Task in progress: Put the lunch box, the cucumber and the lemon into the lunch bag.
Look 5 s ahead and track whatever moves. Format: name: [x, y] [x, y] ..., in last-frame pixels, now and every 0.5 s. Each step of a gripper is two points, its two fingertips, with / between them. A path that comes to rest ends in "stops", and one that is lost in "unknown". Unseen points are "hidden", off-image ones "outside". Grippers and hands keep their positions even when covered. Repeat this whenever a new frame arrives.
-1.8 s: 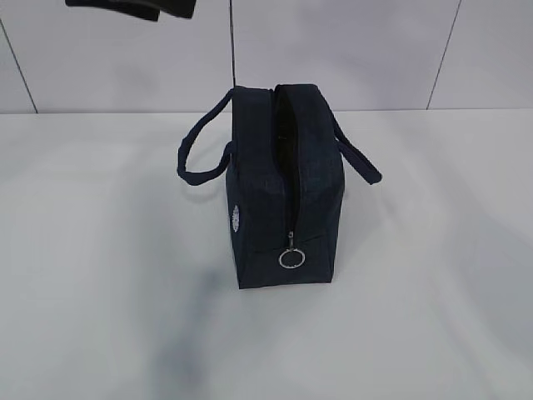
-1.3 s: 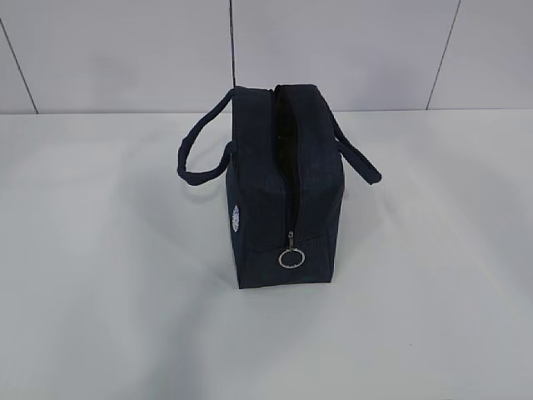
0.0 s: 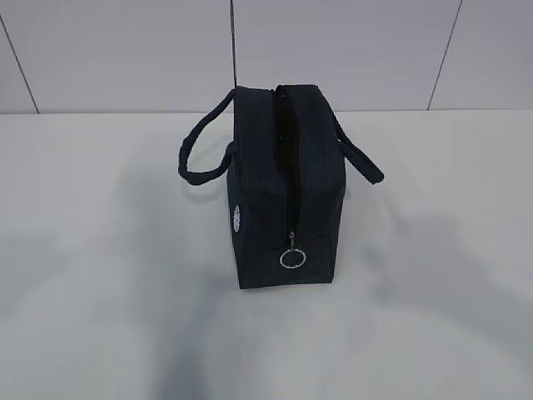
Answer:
robot's right gripper: outside [470, 270]/[489, 251] [341, 290]/[348, 282] [337, 247]/[342, 243] [339, 258]/[341, 233] [317, 297]/[318, 262] [299, 290]/[305, 259] [290, 284]/[297, 253] [279, 293]/[286, 261] [270, 291]/[278, 265] [269, 281]/[275, 263]

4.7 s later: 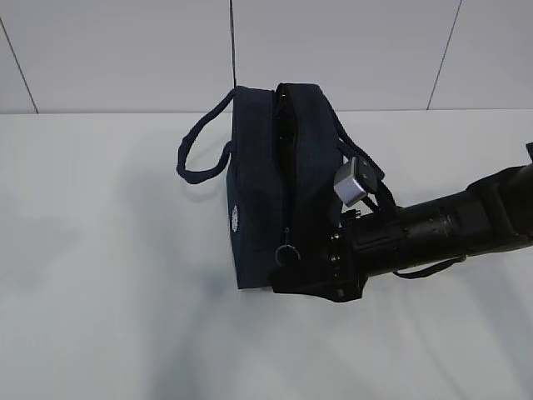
navy lunch bag: [284, 185] [284, 185] [284, 185] [283, 185] [281, 184] [278, 183] [275, 188] [272, 190] [270, 187] [267, 179] [265, 176]
robot's right gripper: [268, 286]/[277, 261] [271, 278]/[276, 266] [274, 274]/[276, 268] [275, 271]/[275, 270] [268, 276]/[268, 276] [269, 263]/[269, 263] [270, 238]/[270, 238] [266, 207]/[266, 206] [264, 181]/[265, 181] [258, 138]/[258, 138] [257, 132]/[257, 131]

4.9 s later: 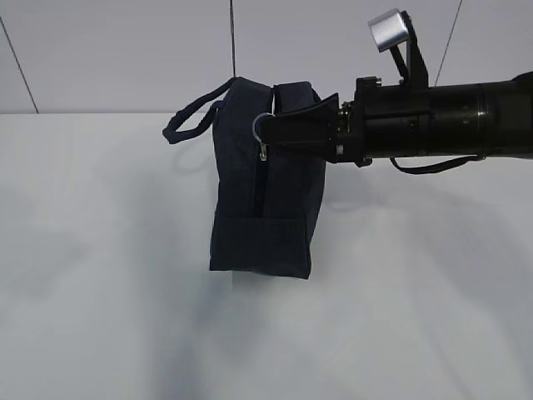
navy lunch bag: [265, 176] [266, 178] [266, 180] [267, 182] [269, 180] [270, 179] [269, 186] [272, 191] stops
robot's left gripper: outside [84, 183]/[109, 195] [170, 175]/[196, 188] [219, 172]/[243, 188] [240, 165]/[258, 176] [250, 171]/[250, 171] [248, 195]/[249, 195] [255, 207]/[255, 207] [255, 219]/[255, 219] [243, 212]/[268, 222] [231, 170]/[256, 173]
robot's right gripper: [257, 131]/[257, 131] [258, 133]/[258, 133] [261, 135]/[261, 135] [261, 135]/[261, 135] [262, 136]/[262, 135] [262, 131]/[262, 131] [263, 109]/[264, 109] [276, 101]/[276, 100] [275, 103]/[275, 103] [272, 97]/[272, 97] [271, 103]/[271, 103]

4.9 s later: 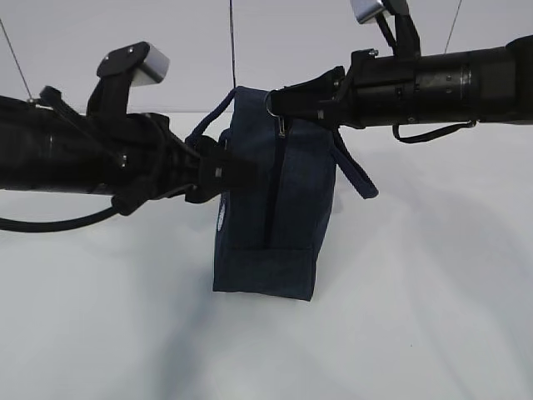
navy lunch bag: [275, 191] [275, 193] [274, 195] [274, 197] [271, 196] [274, 197] [272, 210] [273, 229] [272, 231] [272, 231] [262, 229]
robot's left gripper: [236, 173]/[262, 178] [227, 135]/[248, 132] [241, 156]/[259, 151] [237, 196]/[258, 187] [243, 190]/[243, 190] [250, 200]/[250, 200] [245, 225]/[245, 225] [240, 262]/[240, 262] [239, 261]/[239, 261] [225, 253]/[249, 250] [183, 189]/[206, 180]
robot's right gripper: [271, 103]/[271, 103] [268, 103]/[268, 103] [268, 104]/[268, 104] [267, 105]/[268, 105] [268, 105]/[268, 105] [279, 78]/[279, 78] [277, 68]/[278, 68] [273, 83]/[274, 83] [273, 98]/[273, 97] [272, 93]/[272, 93] [269, 92]/[270, 92]

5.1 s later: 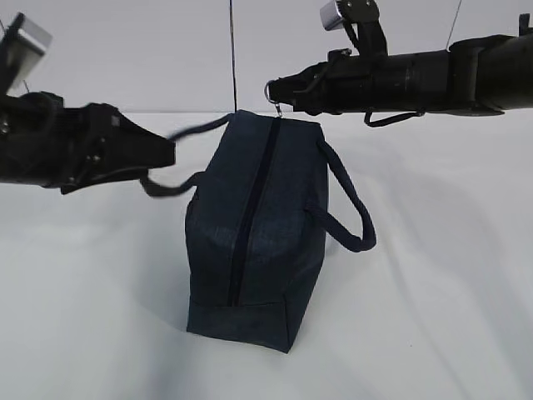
navy lunch bag: [258, 228] [258, 228] [258, 228] [257, 228] [257, 228] [254, 228] [225, 210] [203, 190] [222, 186] [222, 167] [206, 150]
robot's left gripper: [158, 169]/[179, 158] [127, 73]/[149, 69] [175, 119]/[195, 122] [199, 137]/[219, 139] [214, 147]/[236, 148] [225, 160]/[238, 161] [229, 148]/[229, 148] [215, 128]/[216, 128] [220, 102]/[220, 102] [241, 73]/[241, 73] [220, 43]/[220, 43]
robot's right gripper: [269, 92]/[270, 92] [268, 92]/[269, 92] [268, 92]/[268, 92] [267, 92]/[267, 92] [267, 92]/[267, 92] [267, 92]/[267, 92] [269, 92]/[270, 92] [279, 87]/[279, 87] [287, 83]/[287, 83] [291, 80]/[291, 80] [282, 72]/[282, 72]

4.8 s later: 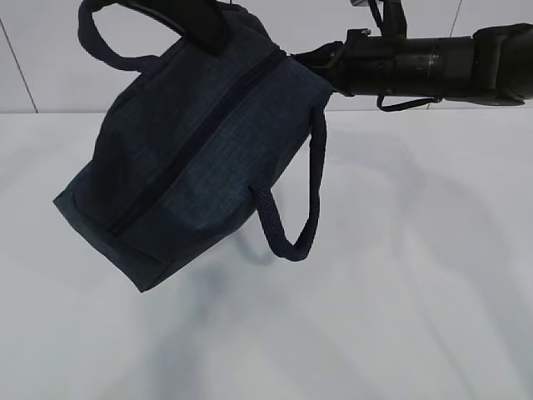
navy lunch bag: [198, 148] [221, 155] [244, 162] [274, 166] [253, 170] stops
robot's left gripper: [223, 40]/[223, 40] [221, 62]/[221, 62] [238, 109]/[239, 109] [288, 71]/[288, 71] [237, 106]/[237, 106] [213, 118]/[235, 108] [148, 24]/[175, 16] outside outside stops
robot's right gripper: [283, 72]/[283, 72] [281, 73]/[291, 70] outside outside outside outside outside outside stops

